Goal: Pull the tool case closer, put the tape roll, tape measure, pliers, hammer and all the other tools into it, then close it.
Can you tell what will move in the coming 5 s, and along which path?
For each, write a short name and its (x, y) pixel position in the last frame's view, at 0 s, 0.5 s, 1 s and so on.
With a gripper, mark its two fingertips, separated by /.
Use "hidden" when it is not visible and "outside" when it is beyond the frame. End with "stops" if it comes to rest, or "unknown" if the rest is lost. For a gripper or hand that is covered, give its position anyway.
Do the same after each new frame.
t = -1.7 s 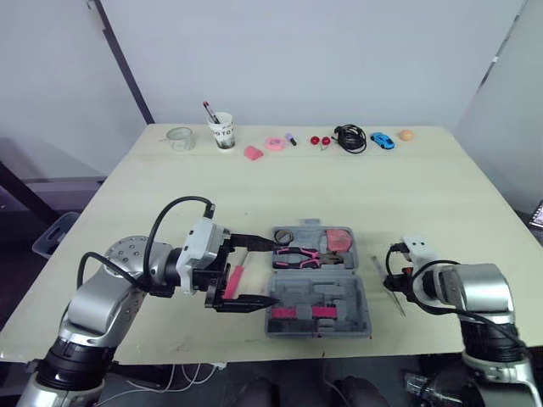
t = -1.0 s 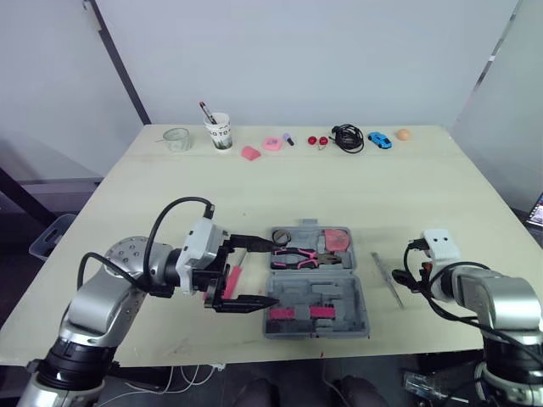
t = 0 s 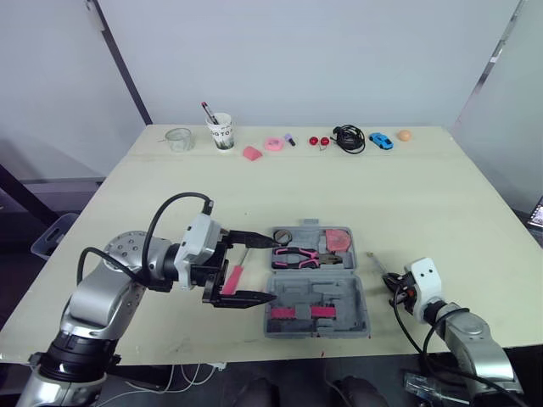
clear tester screwdriver: (387, 276) (391, 265) (368, 263) (320, 274) (306, 278) stops
left gripper: (281, 244)/(277, 297) (278, 243)/(275, 294) (262, 245)/(260, 293) (235, 253)/(235, 297) (228, 256)/(227, 301) (228, 256)/(227, 301) (228, 255)/(227, 300) (230, 256)/(229, 300) (230, 257)/(229, 301) (228, 256)/(232, 297) (218, 259)/(231, 292)
right gripper: (383, 278)/(387, 274) (387, 268)/(391, 263) (366, 267)/(369, 261) (322, 277)/(323, 271) (308, 281)/(309, 275) (307, 282)/(308, 276) (306, 282)/(307, 276) (302, 279)/(303, 274) (301, 279)/(302, 275) (305, 262)/(306, 258) (325, 248)/(326, 244)

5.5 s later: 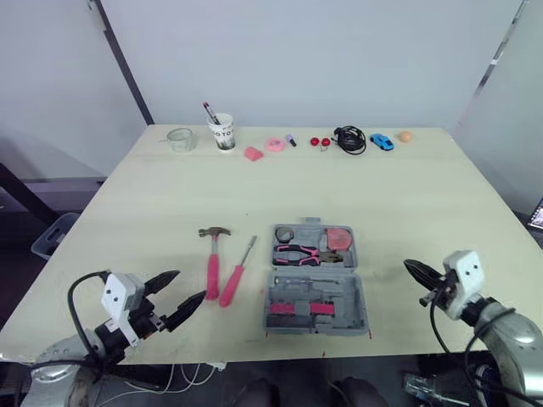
pink-handled hammer: (213, 261) (213, 261) (213, 261) (213, 261) (217, 260) (219, 259) (219, 259) (215, 262) (204, 270) (229, 259) (253, 248)
left gripper: (180, 271)/(206, 291) (145, 304)/(179, 315) (143, 280)/(180, 285) (166, 258)/(200, 255) (196, 246)/(226, 242) (209, 242)/(228, 238) (215, 240)/(225, 237) (214, 242)/(221, 240) (207, 246)/(213, 244) (245, 237)/(250, 240) (283, 228)/(287, 236)
right gripper: (404, 263)/(406, 260) (434, 312)/(467, 299) (420, 300)/(445, 282) (378, 283)/(393, 250) (357, 276)/(370, 240) (354, 274)/(367, 237) (352, 273)/(365, 236) (350, 276)/(362, 238) (348, 279)/(360, 241) (358, 285)/(367, 245) (369, 291)/(375, 248)

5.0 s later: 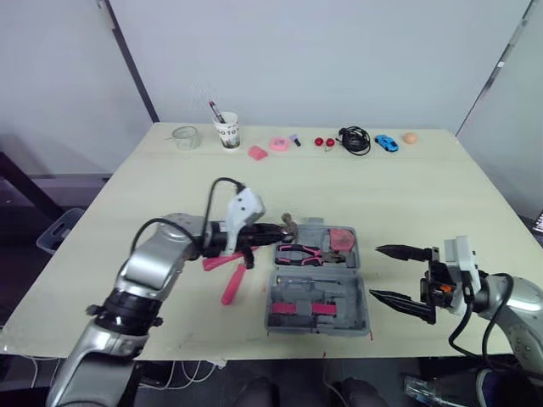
pink-handled hammer: (253, 248) (303, 270) (311, 287) (317, 293) stops
left gripper: (283, 228)/(287, 236) (334, 265)/(338, 270) (341, 288)/(343, 295) (347, 291)/(348, 300) (348, 277)/(349, 296) (343, 260)/(345, 274) (327, 277)/(328, 286) (314, 290)/(314, 294) (284, 245)/(284, 250) (195, 267)/(221, 283) (173, 285)/(203, 299)
right gripper: (369, 291)/(375, 248) (387, 303)/(394, 261) (393, 305)/(401, 265) (395, 308)/(404, 269) (395, 307)/(405, 267) (394, 305)/(404, 265) (391, 303)/(401, 263) (389, 302)/(398, 261) (389, 287)/(406, 258) (415, 287)/(439, 266) (428, 305)/(454, 285)

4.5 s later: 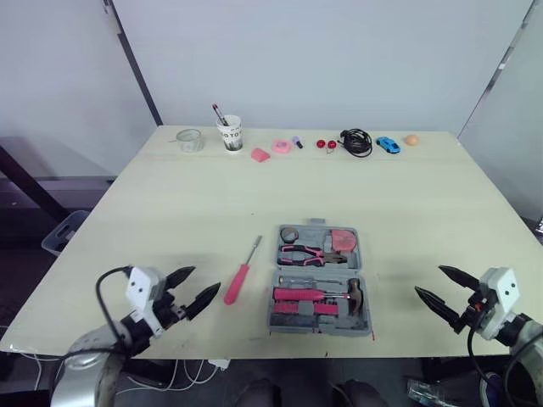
pink-handled screwdriver: (240, 275) (240, 275) (240, 275) (240, 275) (240, 275) (239, 273) (239, 274) (231, 262) (247, 259) (286, 279) (302, 304)
left gripper: (195, 267)/(221, 283) (173, 285)/(203, 299) (176, 276)/(206, 287) (221, 262)/(250, 276) (227, 267)/(257, 273) (235, 267)/(250, 269) (236, 268)/(247, 269) (232, 256)/(241, 260) (249, 252)/(256, 262) (287, 272)/(291, 286) (304, 297)/(307, 312)
right gripper: (415, 287)/(439, 266) (428, 305)/(454, 285) (411, 305)/(429, 274) (380, 301)/(386, 259) (379, 299)/(385, 256) (380, 300)/(385, 257) (380, 301)/(384, 256) (382, 304)/(385, 260) (387, 307)/(390, 264) (395, 312)/(398, 269) (404, 324)/(406, 280)

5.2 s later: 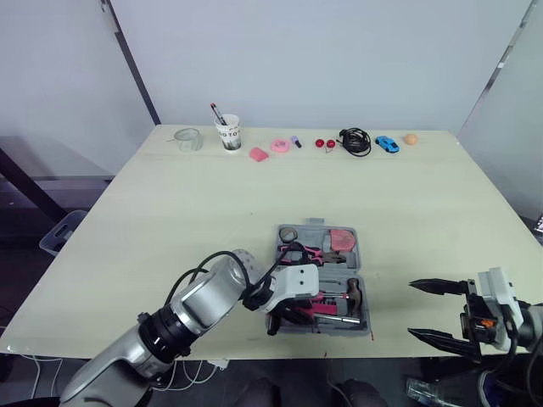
pink-handled screwdriver: (308, 315) (314, 315) (316, 320) stops
left gripper: (311, 307)/(313, 322) (317, 308)/(320, 321) (321, 313)/(323, 326) (327, 304)/(331, 343) (327, 282)/(331, 322) (324, 294)/(325, 299) (320, 316)/(321, 320) (315, 313)/(315, 319) (292, 266)/(292, 271) (222, 270)/(242, 286) (177, 293)/(206, 310)
right gripper: (407, 329)/(409, 284) (408, 332)/(410, 287) (409, 334)/(411, 287) (409, 334)/(411, 287) (408, 327)/(411, 282) (400, 319)/(404, 276) (397, 315)/(402, 272) (397, 312)/(404, 271) (399, 294)/(415, 263) (426, 300)/(451, 278) (444, 313)/(471, 294)

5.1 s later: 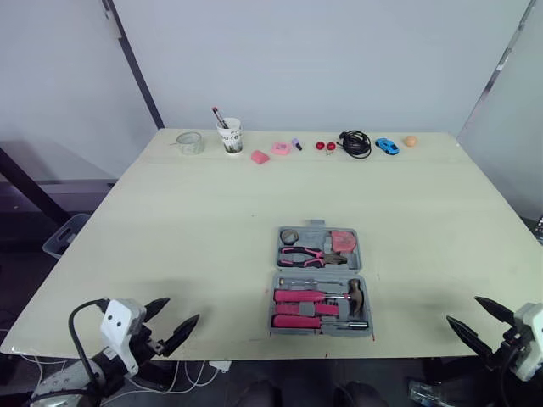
clear tester screwdriver: (308, 281) (308, 281) (308, 281) (308, 281) (308, 281) (308, 281) (309, 283) (309, 294) (308, 298) stops
pink-handled hammer: (318, 295) (318, 295) (318, 295) (318, 295) (318, 295) (318, 295) (319, 298) (320, 309) (319, 313) stops
pink-handled screwdriver: (316, 323) (316, 323) (316, 323) (316, 323) (316, 323) (316, 323) (316, 325) (318, 338) (317, 343) stops
grey tool case: (319, 282) (319, 282) (319, 282) (319, 282) (319, 282) (319, 282) (320, 284) (320, 294) (319, 297) stops
left gripper: (170, 298)/(199, 315) (206, 282)/(221, 291) (242, 265)/(243, 268) (261, 268)/(261, 271) (270, 270)/(270, 274) (278, 269)/(278, 273) (281, 269)/(281, 273) (279, 281)/(279, 285) (278, 285)/(278, 288) stops
right gripper: (446, 316)/(474, 297) (417, 291)/(431, 280) (387, 266)/(388, 263) (367, 273)/(368, 269) (359, 276)/(360, 272) (356, 275)/(357, 272) (356, 277)/(357, 274) (356, 284)/(357, 281) (356, 287)/(356, 284) stops

